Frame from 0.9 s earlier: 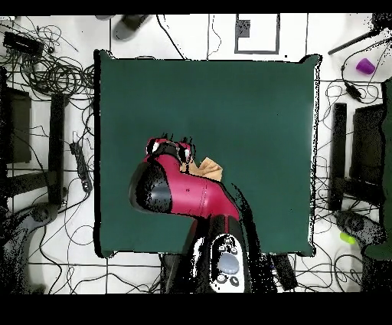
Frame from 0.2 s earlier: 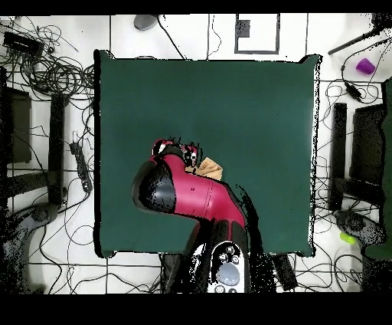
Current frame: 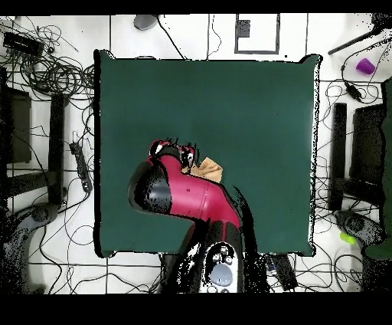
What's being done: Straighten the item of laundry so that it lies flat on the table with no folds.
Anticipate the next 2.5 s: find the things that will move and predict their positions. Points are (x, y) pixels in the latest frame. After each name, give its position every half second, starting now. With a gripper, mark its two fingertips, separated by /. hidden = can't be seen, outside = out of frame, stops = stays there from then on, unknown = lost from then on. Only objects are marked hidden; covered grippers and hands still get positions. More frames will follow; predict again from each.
gripper: (177, 138)/(190, 142) (147, 140)/(160, 144) (152, 151)/(164, 155) (167, 162)/(177, 166) (165, 164)/(176, 168) (152, 162)/(163, 166)

